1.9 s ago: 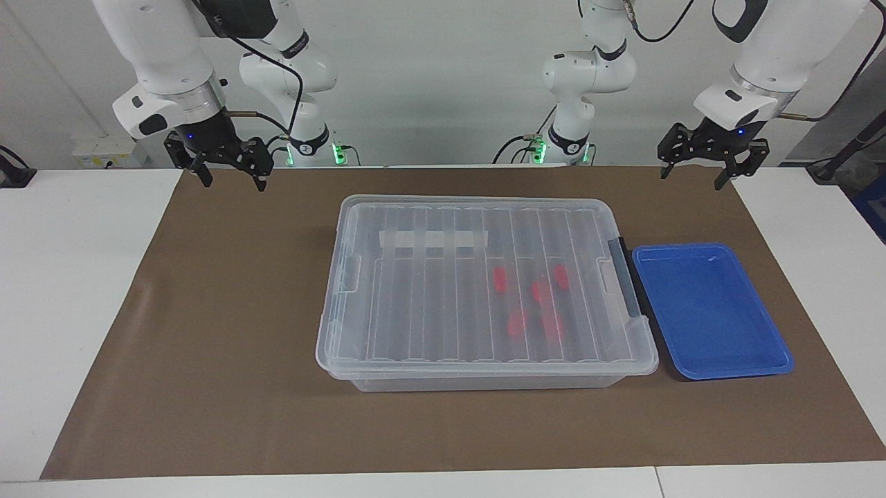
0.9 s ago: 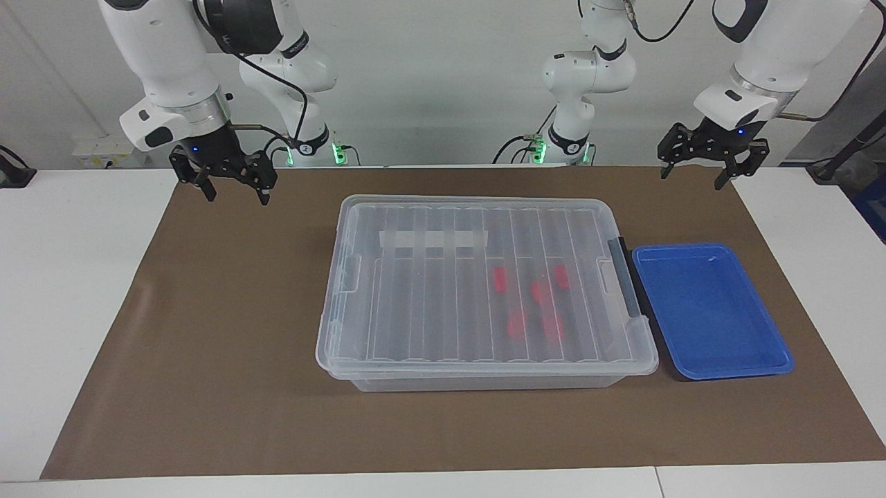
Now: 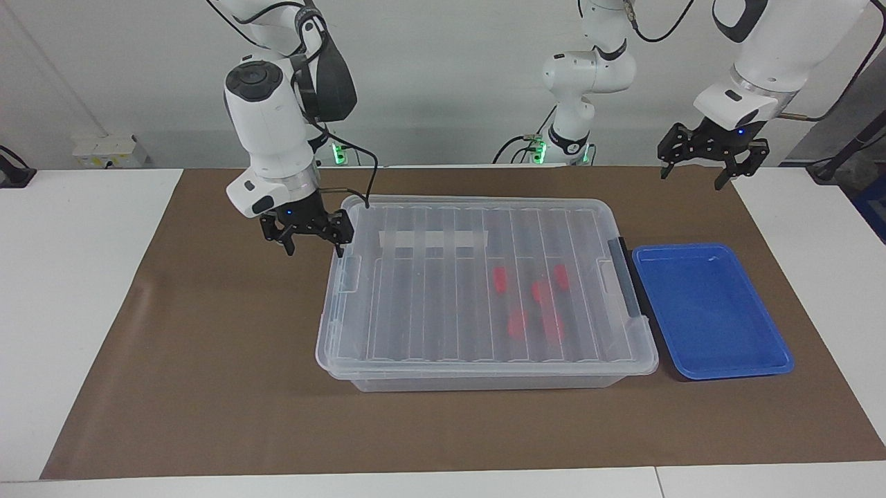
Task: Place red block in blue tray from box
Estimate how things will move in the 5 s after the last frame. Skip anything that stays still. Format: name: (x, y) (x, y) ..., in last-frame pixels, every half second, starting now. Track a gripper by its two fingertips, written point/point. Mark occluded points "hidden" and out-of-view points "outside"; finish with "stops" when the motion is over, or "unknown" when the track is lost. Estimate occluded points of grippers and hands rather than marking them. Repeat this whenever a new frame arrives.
clear plastic box lid: (480, 282) (480, 282) (480, 282) (457, 282) (420, 281) (384, 281) (356, 281) stops
robot's left gripper: (667, 175)/(718, 185) (667, 175)/(718, 185) (667, 175)/(718, 185) (667, 175)/(718, 185) (667, 175)/(718, 185) (667, 175)/(718, 185) (665, 172)/(715, 181) (667, 176)/(714, 176) (606, 225)/(647, 217) (564, 272)/(603, 262) (549, 299)/(584, 287)
robot's right gripper: (293, 253)/(339, 255) (297, 265)/(341, 268) (295, 268)/(339, 270) (270, 274)/(315, 273) (235, 278)/(281, 272) (200, 281)/(246, 269) (175, 281)/(222, 266) (173, 281)/(220, 266) (170, 252)/(219, 241) (209, 215)/(259, 215) (200, 185)/(252, 188)

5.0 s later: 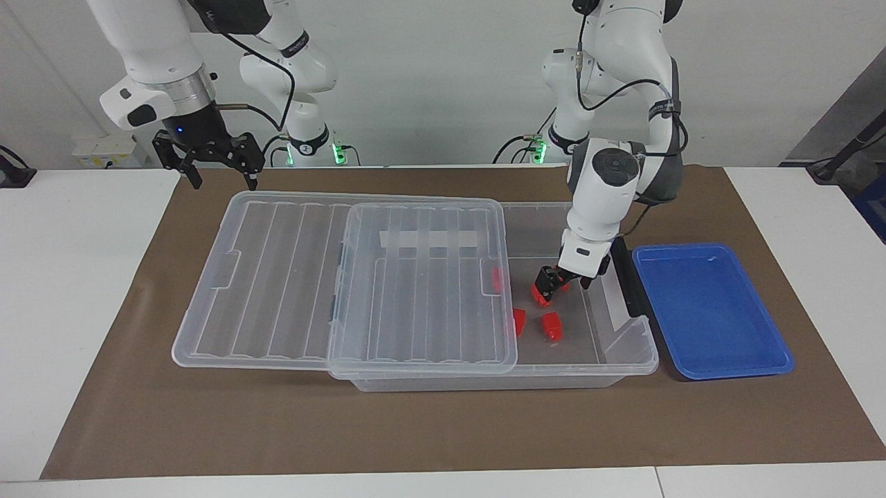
clear plastic box lid: (353, 281) (353, 281) (353, 281) (353, 281) (353, 281) (353, 281) (353, 281) (353, 281) (353, 281) (357, 281) (374, 281)
red block: (541, 293) (541, 293) (541, 293) (541, 293) (541, 294) (544, 294) (565, 275) (639, 262) (699, 266) (713, 274) (713, 285)
robot's left gripper: (549, 299)/(583, 287) (537, 301)/(568, 289) (526, 298)/(557, 285) (521, 298)/(551, 285) (526, 298)/(545, 290) (532, 296)/(543, 291) (549, 277)/(561, 271) (622, 253)/(637, 249) (696, 257)/(711, 255) (698, 272)/(712, 271) (703, 283)/(717, 281)
robot's right gripper: (200, 185)/(252, 187) (195, 179)/(246, 182) (195, 179)/(246, 182) (195, 179)/(246, 182) (195, 179)/(246, 182) (192, 182)/(244, 185) (177, 193)/(221, 197) (173, 233)/(177, 234) (181, 268)/(181, 268) (191, 281)/(191, 281) (215, 282)/(215, 282)

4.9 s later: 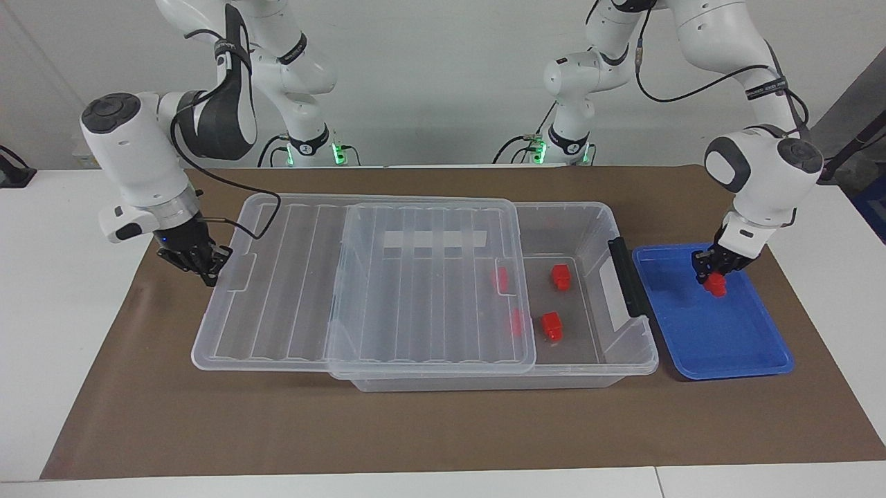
clear plastic box lid: (371, 281) (400, 281) (434, 281) (453, 281) (463, 281) (464, 281) (464, 281) (470, 282) (477, 282) stops
red block: (714, 284) (703, 300) (696, 304) stops
robot's left gripper: (704, 281)/(717, 280) (692, 300)/(706, 298) (686, 302)/(700, 301) (686, 304)/(699, 303) (677, 304)/(708, 301) (693, 284)/(728, 281) (695, 228)/(739, 226) (681, 191)/(728, 192) (647, 192)/(695, 196) (651, 176)/(700, 181) (649, 175)/(698, 180)
robot's right gripper: (212, 282)/(213, 282) (242, 282)/(243, 282) (279, 279)/(279, 279) (306, 275)/(307, 275) (309, 274)/(309, 274) (309, 276)/(310, 276) (302, 280)/(302, 280) (315, 277)/(316, 277) (323, 275)/(324, 275) (321, 275)/(322, 275) (271, 255)/(280, 255)

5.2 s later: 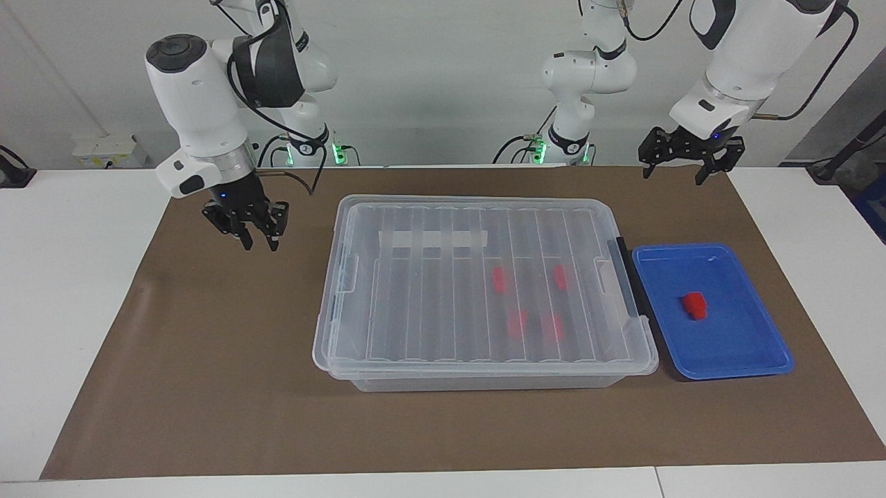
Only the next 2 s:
robot's right gripper: (251, 246)/(274, 247) (198, 198)/(248, 203) (194, 179)/(243, 185) (198, 178)/(248, 185) (201, 179)/(251, 185)

